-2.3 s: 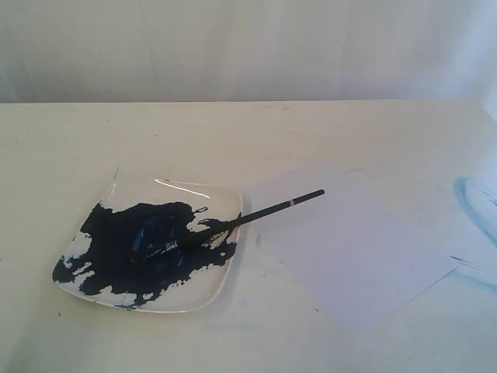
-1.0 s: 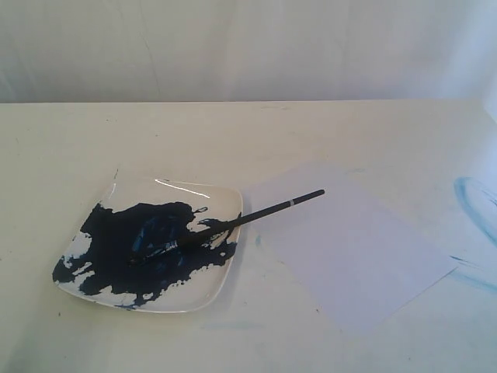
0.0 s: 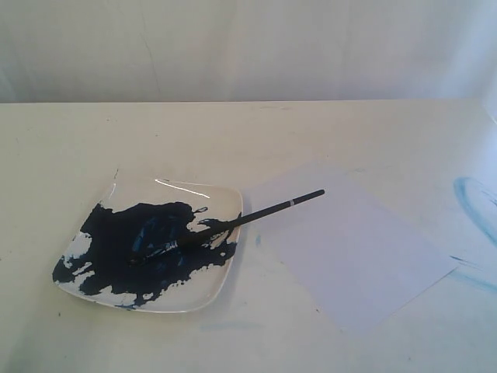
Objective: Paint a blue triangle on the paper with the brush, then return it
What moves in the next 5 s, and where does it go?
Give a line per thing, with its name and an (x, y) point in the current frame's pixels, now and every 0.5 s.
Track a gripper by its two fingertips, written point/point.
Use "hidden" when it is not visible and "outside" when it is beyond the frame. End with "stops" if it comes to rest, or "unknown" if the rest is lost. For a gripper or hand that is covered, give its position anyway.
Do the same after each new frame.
robot's right gripper: outside (405, 240)/(405, 240) (296, 219)/(296, 219) (285, 197)/(288, 199) (266, 188)/(282, 212) (250, 195)/(262, 220) (245, 191)/(256, 216) (248, 202)/(258, 227) (249, 196)/(258, 221) (238, 190)/(246, 215) (240, 189)/(248, 214)

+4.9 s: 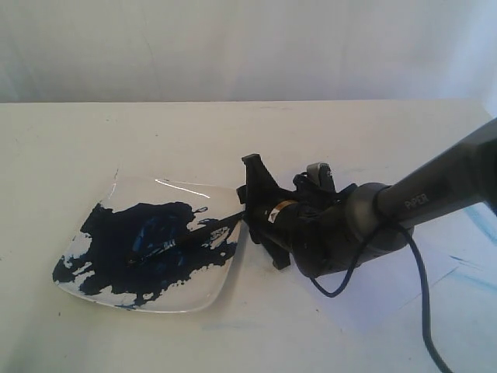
black paintbrush: (224, 223) (224, 223) (222, 221) (221, 219) (220, 217) (219, 216) (218, 216) (217, 215) (217, 215) (216, 212) (215, 207)
robot's right gripper: (240, 189)/(248, 214) (246, 188)/(254, 213) (248, 188)/(255, 212) (249, 191)/(255, 209) (249, 186)/(255, 204) (249, 189)/(254, 207) (249, 194)/(253, 206) (247, 190)/(255, 213) (243, 186)/(252, 209) (245, 191)/(250, 205) (247, 196)/(249, 203)

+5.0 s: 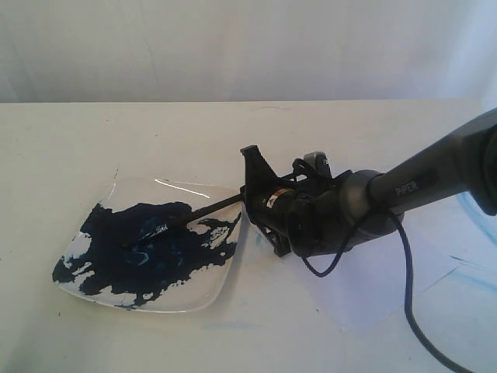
black paintbrush: (215, 207) (215, 207) (219, 211) (221, 208) (216, 171) (193, 107) (157, 85) (147, 85) (193, 59) (287, 46) (359, 68)
robot's right gripper: (247, 196)/(249, 203) (247, 196)/(249, 204) (246, 196)/(250, 203) (246, 185)/(250, 191) (239, 143)/(244, 149) (184, 63)/(193, 64) (139, 73)/(148, 68) (131, 111)/(140, 105) outside outside outside

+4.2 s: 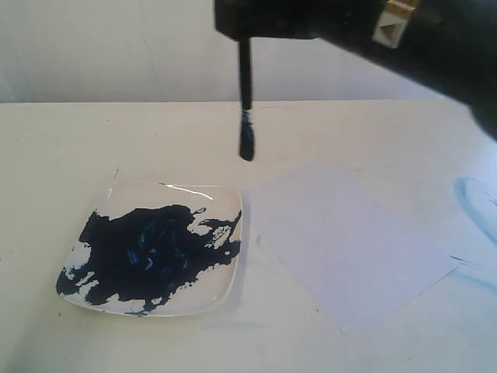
black paintbrush: (244, 33) (316, 54) (388, 76) (433, 88) (436, 85) (441, 84) (450, 86) (447, 94) (443, 99) stops
robot's left gripper: outside outside outside outside outside (58, 81)/(61, 81) (267, 170)/(269, 170) (301, 213)/(303, 213) (301, 157)/(303, 157) (231, 83)/(233, 84) (169, 148)/(171, 150)
robot's right gripper: outside outside (422, 19)/(431, 21) (467, 10)/(477, 13) (470, 7)/(479, 10) (470, 6)/(479, 10) (473, 9)/(483, 13) (468, 41)/(478, 45) stops

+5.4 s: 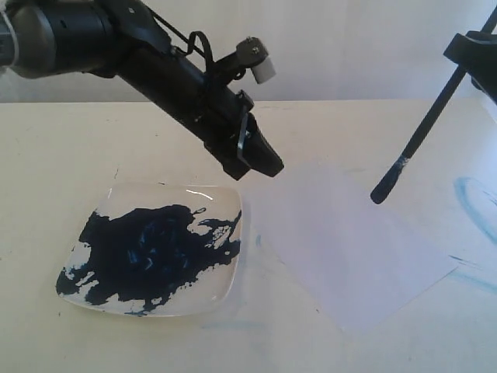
black paintbrush: (443, 99) (443, 99) (443, 99) (440, 101) (438, 103) (438, 102) (415, 95) (386, 86) (370, 86) (368, 94) (366, 101)
robot's left gripper: (279, 175)/(280, 177) (281, 219)/(282, 220) (279, 232)/(280, 233) (290, 229)/(291, 231) (282, 227)/(283, 229) (281, 235)/(282, 237) stops
robot's right gripper: (467, 38)/(476, 42) (467, 38)/(476, 42) (467, 38)/(476, 42) (458, 51)/(467, 55) (458, 50)/(467, 53) (458, 48)/(467, 52) (421, 41)/(429, 44) (374, 46)/(383, 46) (355, 53)/(365, 53) (371, 72)/(380, 74) (369, 77)/(378, 78)

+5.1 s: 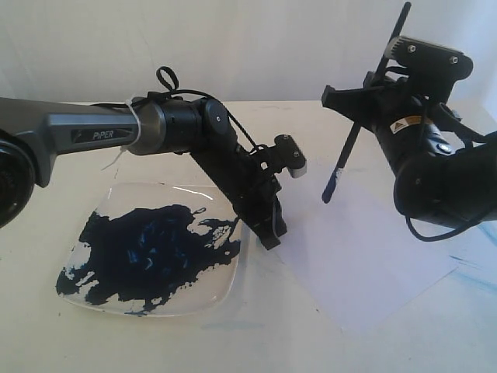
black paintbrush: (366, 103) (363, 110) (360, 116) (358, 124) (360, 133) (355, 145) (355, 136) (359, 115) (356, 98) (345, 94) (337, 98)
robot's right gripper: (367, 79)/(376, 81) (363, 86)/(372, 88) (360, 92)/(369, 94) (358, 98)/(367, 100) (359, 106)/(368, 108) (352, 118)/(361, 120) (350, 117)/(359, 119) (348, 80)/(358, 80) (356, 54)/(366, 54) (340, 76)/(349, 75) (324, 78)/(332, 76)

